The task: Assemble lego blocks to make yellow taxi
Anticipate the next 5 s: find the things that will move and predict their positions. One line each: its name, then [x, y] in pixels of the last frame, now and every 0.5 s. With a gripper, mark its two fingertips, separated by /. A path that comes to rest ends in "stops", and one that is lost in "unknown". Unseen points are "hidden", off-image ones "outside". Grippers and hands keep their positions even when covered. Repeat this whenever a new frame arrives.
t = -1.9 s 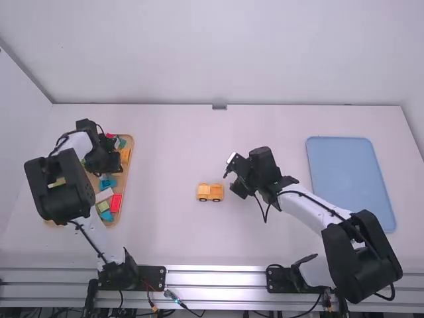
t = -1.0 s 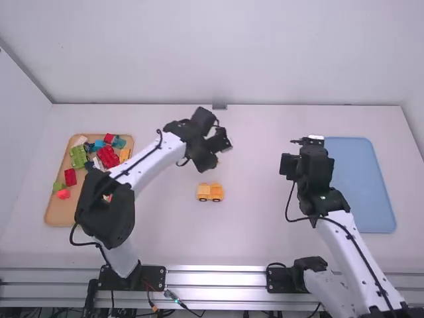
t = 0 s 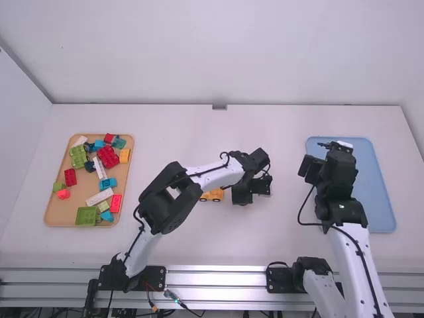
small yellow lego brick: hidden hidden [244, 195] [244, 195] [244, 195] [244, 195] [243, 195] [238, 194] [229, 192] [221, 189] [216, 189]
robot's left gripper: [243, 193]/[243, 203] [237, 173]/[238, 198] [208, 158]/[206, 183] [207, 168]/[207, 193] [203, 176]/[206, 200] [205, 176]/[207, 201] [205, 176]/[207, 201] [208, 177]/[209, 202] [212, 177]/[212, 201] [214, 182]/[214, 199] [214, 184]/[214, 199]
robot's right gripper: [310, 157]/[343, 166] [302, 155]/[335, 159] [264, 165]/[288, 150] [238, 195]/[245, 171] [238, 203]/[242, 178] [238, 208]/[241, 187] [240, 200]/[242, 191] [238, 195]/[239, 189] [228, 191]/[228, 185] [219, 192]/[219, 186] [215, 193]/[215, 187]

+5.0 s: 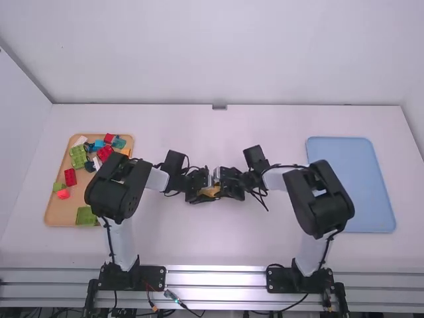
robot's left gripper: [214, 184]/[214, 199] [214, 185]/[214, 200] [214, 185]/[214, 200] [214, 184]/[214, 200] [214, 184]/[214, 199] [214, 184]/[214, 199] [214, 184]/[214, 199] [214, 184]/[214, 198] [214, 182]/[214, 200] [210, 180]/[212, 203] [191, 148]/[199, 171]
robot's right gripper: [215, 193]/[215, 187] [214, 192]/[214, 185] [214, 192]/[214, 185] [213, 194]/[214, 179] [218, 181]/[218, 181] [215, 185]/[215, 185] [214, 187]/[214, 187] [212, 186]/[212, 186] [228, 174]/[234, 159] [234, 176]/[246, 157] [235, 176]/[247, 157]

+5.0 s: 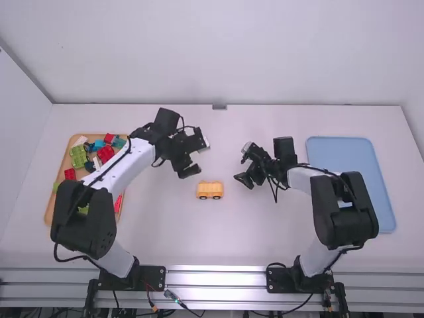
yellow lego roof brick: hidden [125, 156] [125, 156] [125, 156] [125, 156] [125, 156] [125, 156] [123, 157] [123, 157] [127, 149] [161, 173]
robot's left gripper: [191, 148]/[199, 171] [111, 132]/[138, 137] [95, 138]/[121, 137] [113, 143]/[133, 144] [117, 150]/[132, 150] [119, 153]/[130, 153] [117, 153]/[128, 153] [118, 155]/[127, 155] [120, 156]/[126, 156] [126, 146]/[132, 147] [171, 168]/[174, 173]

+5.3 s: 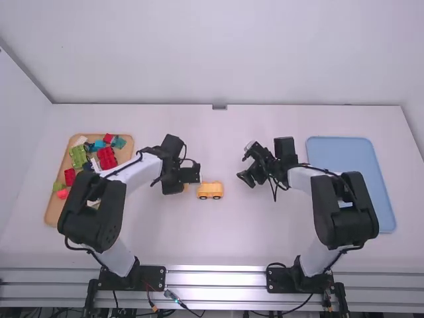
robot's left gripper: [179, 183]/[180, 189] [180, 187]/[180, 193] [181, 181]/[181, 198] [180, 172]/[182, 196] [171, 161]/[177, 186] [177, 171]/[183, 195] [180, 177]/[183, 200] [181, 181]/[182, 196] [181, 185]/[182, 193] stops
robot's right gripper: [238, 174]/[252, 157] [238, 174]/[252, 157] [238, 174]/[252, 157] [237, 174]/[252, 157] [231, 182]/[239, 159] [218, 198]/[222, 173] [215, 199]/[217, 174] [215, 201]/[217, 177] [213, 201]/[215, 177] [212, 200]/[215, 176] [208, 199]/[211, 175]

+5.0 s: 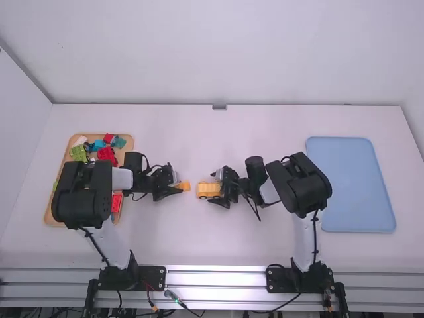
yellow lego roof brick: [182, 186] [184, 185] [188, 184] [196, 180] [193, 177] [188, 175] [192, 178] [202, 182] [207, 183] stops
robot's left gripper: [181, 183]/[182, 190] [181, 184]/[181, 190] [188, 180]/[188, 186] [198, 175]/[198, 181] [192, 173]/[193, 179] [186, 171]/[187, 177] [192, 174]/[192, 180] [203, 177]/[203, 184] [206, 178]/[207, 185] [207, 180]/[208, 187] [209, 180]/[210, 187]

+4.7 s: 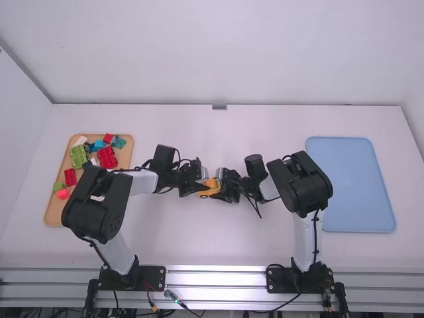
yellow lego car base: [210, 189] [211, 189] [211, 189] [212, 189] [211, 189] [211, 189] [211, 189] [217, 184] [232, 171] [247, 158] [310, 152]
small yellow lego brick: [216, 186] [216, 186] [217, 186] [217, 186] [217, 186] [216, 186] [216, 186] [222, 181] [238, 168] [253, 156] [315, 150]
yellow lego roof brick: [209, 184] [209, 184] [210, 184] [211, 184] [211, 184] [211, 185] [210, 185] [216, 179] [232, 165] [247, 152] [310, 148]
robot's left gripper: [208, 180]/[208, 187] [209, 181]/[210, 188] [212, 181]/[212, 187] [212, 181]/[212, 187] [212, 180]/[212, 187] [211, 180]/[212, 189] [210, 182]/[211, 192] [208, 169]/[211, 194] [181, 160]/[187, 185] [172, 153]/[181, 178] [167, 149]/[180, 171]
robot's right gripper: [211, 194]/[212, 181] [211, 194]/[212, 181] [212, 193]/[214, 180] [212, 193]/[214, 180] [212, 193]/[214, 180] [212, 193]/[213, 180] [211, 194]/[212, 181] [211, 194]/[213, 181] [211, 193]/[213, 179] [234, 168]/[242, 157] [308, 153]/[323, 150]

